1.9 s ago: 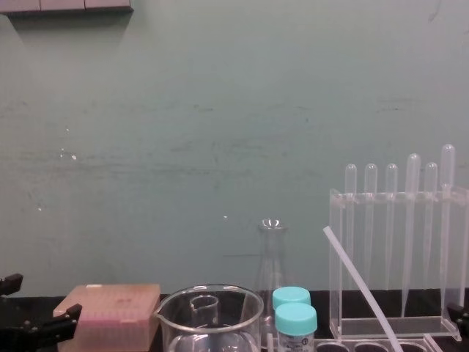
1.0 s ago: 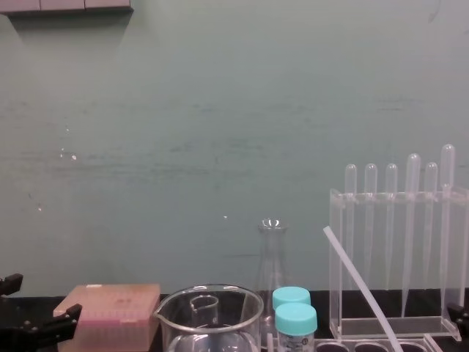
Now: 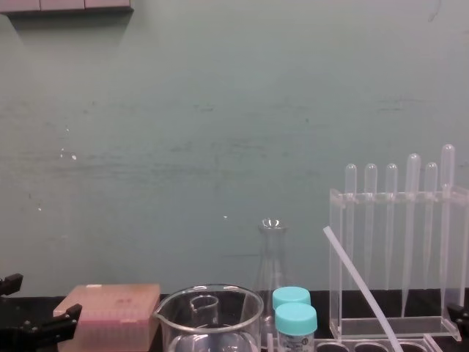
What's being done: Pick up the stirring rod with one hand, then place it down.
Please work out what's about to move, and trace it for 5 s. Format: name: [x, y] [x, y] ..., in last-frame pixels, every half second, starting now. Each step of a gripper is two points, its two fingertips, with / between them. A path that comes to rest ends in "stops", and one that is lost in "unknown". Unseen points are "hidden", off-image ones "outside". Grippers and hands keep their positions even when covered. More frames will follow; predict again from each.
white stirring rod: [377, 312] [377, 312] [377, 312] [377, 312] [377, 312] [377, 312] [377, 312] [378, 312] [374, 253] [380, 160] [385, 179]
right black gripper: [451, 309]/[468, 279] [414, 200]/[460, 168] [353, 160]/[410, 130] [298, 230]/[344, 207] [301, 261]/[348, 238] [307, 270]/[345, 251] [316, 265]/[337, 253] [325, 260]/[332, 256] [329, 186]/[336, 182] [352, 90]/[361, 85] [355, 111]/[364, 105]

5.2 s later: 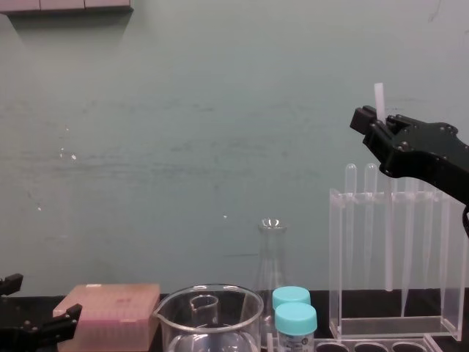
white stirring rod: [387, 187] [386, 185] [386, 184] [386, 184] [386, 184] [386, 184] [386, 184] [386, 184] [389, 191] [391, 213] [387, 241]
right black gripper: [356, 120]/[365, 114] [355, 117]/[364, 111] [355, 116]/[364, 110] [355, 116]/[364, 110] [355, 116]/[364, 110] [355, 116]/[364, 110] [355, 116]/[364, 110] [355, 116]/[364, 110] [356, 122]/[366, 116] [356, 143]/[365, 137] [348, 173]/[356, 167]

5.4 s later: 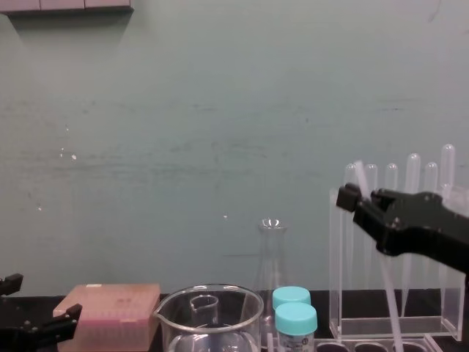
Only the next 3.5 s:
white stirring rod: [384, 263] [382, 280] [380, 296] [379, 310] stops
right black gripper: [341, 197]/[350, 191] [335, 210]/[346, 202] [329, 223]/[343, 212] [322, 235]/[342, 220] [313, 239]/[350, 214] [381, 166]/[431, 150] [417, 197]/[461, 180] [432, 234]/[468, 213]

